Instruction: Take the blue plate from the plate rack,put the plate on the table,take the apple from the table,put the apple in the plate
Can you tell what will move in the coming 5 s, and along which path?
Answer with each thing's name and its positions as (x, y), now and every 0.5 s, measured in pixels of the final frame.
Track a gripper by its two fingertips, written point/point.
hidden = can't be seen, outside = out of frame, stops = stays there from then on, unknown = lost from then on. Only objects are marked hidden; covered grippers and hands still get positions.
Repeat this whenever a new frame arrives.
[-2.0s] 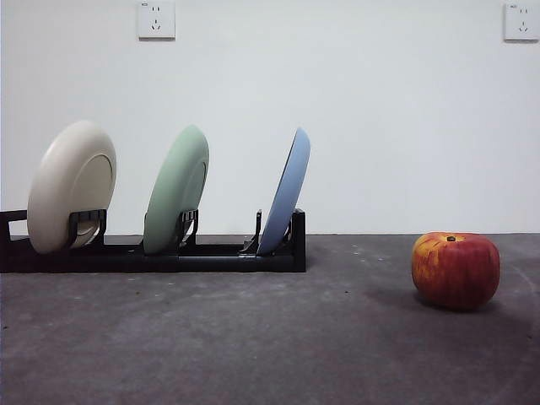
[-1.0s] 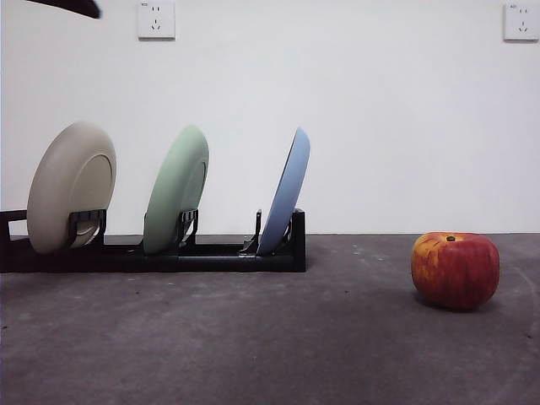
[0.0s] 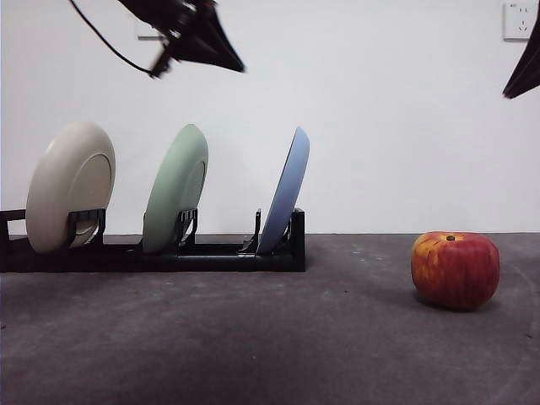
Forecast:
blue plate: (284, 192) (284, 192) (284, 192) (284, 191) (286, 183) (289, 114) (270, 55) (226, 22) (195, 13) (173, 77) (216, 231)
left gripper: (243, 72)/(245, 68) (288, 120)/(301, 106) (282, 138)/(313, 112) (295, 148)/(315, 135) (304, 130)/(311, 129) (302, 72)/(310, 73) outside outside outside outside (267, 231)/(274, 241)
right gripper: (504, 94)/(509, 98) (501, 104)/(507, 107) (505, 106)/(510, 110) (505, 106)/(510, 110) (505, 106)/(510, 110) (506, 107)/(511, 111) (511, 111)/(516, 115) (520, 117)/(526, 121) (524, 120)/(530, 124) (519, 119)/(526, 123) (499, 111)/(505, 116)

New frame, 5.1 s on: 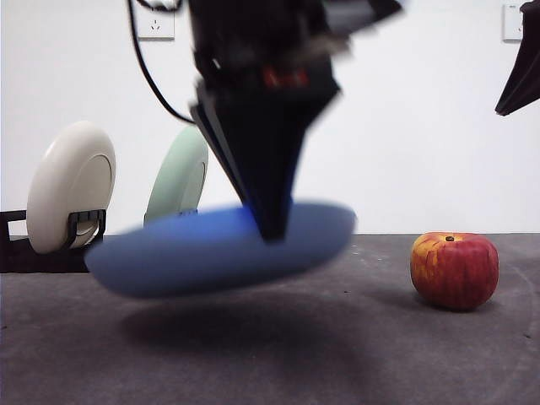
blue plate: (221, 250) (222, 326) stops
red apple: (455, 271) (455, 271) (455, 271) (455, 271) (455, 271) (438, 228) (367, 133) (268, 172) (221, 264) (224, 282) (220, 281)
left gripper: (267, 231)/(274, 241) (264, 325)/(276, 336) (234, 187)/(299, 201) outside outside outside outside outside outside outside outside
right gripper: (496, 111)/(503, 115) (510, 119)/(518, 124) (462, 123)/(538, 142) (422, 189)/(512, 207) (406, 256)/(504, 268) (397, 239)/(477, 238) (331, 136)/(400, 145) (227, 178)/(307, 183) (175, 276)/(267, 267) (176, 257)/(273, 260) (171, 179)/(276, 202)

